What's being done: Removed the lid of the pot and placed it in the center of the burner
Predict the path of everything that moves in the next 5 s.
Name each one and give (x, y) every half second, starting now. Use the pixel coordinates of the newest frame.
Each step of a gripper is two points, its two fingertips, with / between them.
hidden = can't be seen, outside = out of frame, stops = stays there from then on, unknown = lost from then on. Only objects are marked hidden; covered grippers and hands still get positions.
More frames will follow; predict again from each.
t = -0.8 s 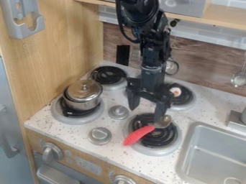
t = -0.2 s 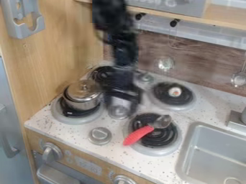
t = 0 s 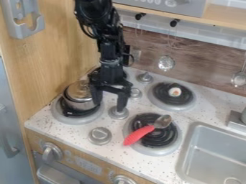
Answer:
silver pot lid: (84, 90) (84, 90) (84, 90) (83, 90) (81, 89) (83, 78) (126, 68) (130, 93) (131, 108) (130, 108) (129, 107)
black robot gripper: (96, 104)/(120, 112) (74, 86)/(98, 91) (63, 81)/(85, 85) (67, 84)/(86, 88) (75, 91)/(85, 92) (80, 81)/(86, 82) (123, 72)/(128, 73) (126, 95)/(132, 96) (128, 109)/(133, 111) (127, 102)/(139, 106) (125, 95)/(144, 102)

